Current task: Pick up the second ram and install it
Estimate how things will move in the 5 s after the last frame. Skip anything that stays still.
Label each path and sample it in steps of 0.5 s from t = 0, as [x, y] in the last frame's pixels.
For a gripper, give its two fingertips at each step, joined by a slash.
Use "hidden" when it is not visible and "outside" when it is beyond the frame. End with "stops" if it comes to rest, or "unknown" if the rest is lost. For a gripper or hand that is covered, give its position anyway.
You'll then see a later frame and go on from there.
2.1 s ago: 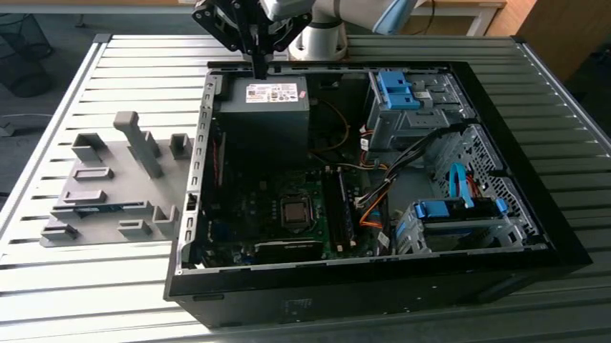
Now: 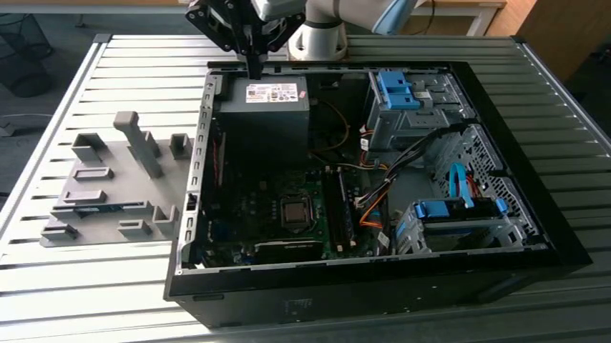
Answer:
gripper: [257, 82]/[257, 82] [256, 82]/[256, 82] [255, 82]/[254, 82] [253, 82]/[253, 82] [252, 82]/[252, 82] [251, 82]/[250, 82] [249, 82]/[249, 82] [248, 82]/[247, 82] stops

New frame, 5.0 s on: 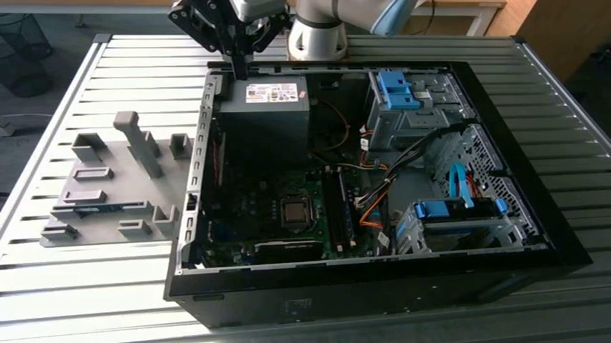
gripper: [244, 82]/[244, 82] [243, 82]/[242, 82] [241, 82]/[241, 82] [240, 83]/[239, 83] [238, 83]/[238, 83] [237, 83]/[236, 83] [236, 83]/[235, 83] [234, 83]/[234, 83] [233, 84]/[232, 84] stops

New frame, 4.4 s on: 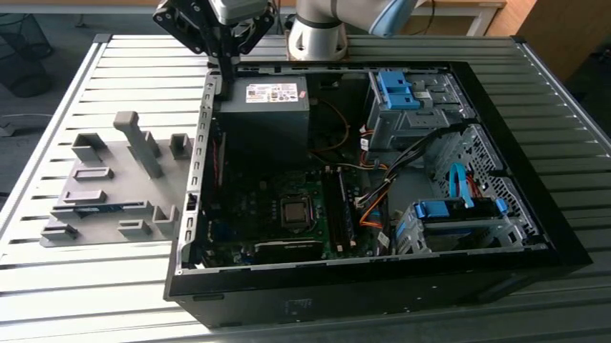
gripper: [232, 84]/[231, 84] [229, 84]/[229, 84] [227, 84]/[226, 84] [224, 84]/[224, 84] [221, 84]/[221, 84] [218, 85]/[218, 85] [215, 85]/[215, 85] [212, 85]/[212, 85] [209, 85]/[209, 85] [206, 85]/[206, 85] [203, 85]/[202, 85]

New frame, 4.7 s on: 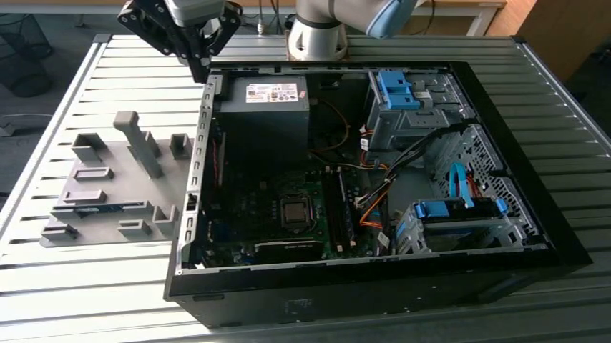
gripper: [205, 85]/[204, 85] [202, 85]/[201, 85] [198, 85]/[198, 85] [195, 85]/[195, 85] [192, 85]/[192, 85] [189, 85]/[188, 85] [186, 85]/[185, 85] [183, 85]/[182, 85] [179, 85]/[179, 85] [176, 85]/[176, 85] [173, 85]/[173, 85]

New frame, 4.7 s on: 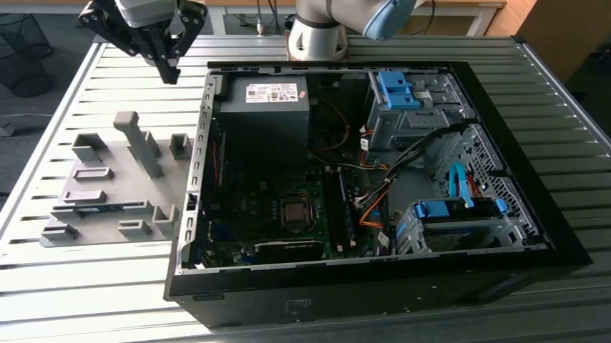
gripper: [175, 85]/[174, 85] [172, 86]/[171, 86] [169, 86]/[168, 86] [165, 86]/[165, 86] [163, 86]/[163, 86] [162, 86]/[162, 86] [160, 86]/[160, 86] [157, 86]/[157, 86] [154, 86]/[154, 86] [151, 86]/[150, 86] [147, 86]/[146, 86]

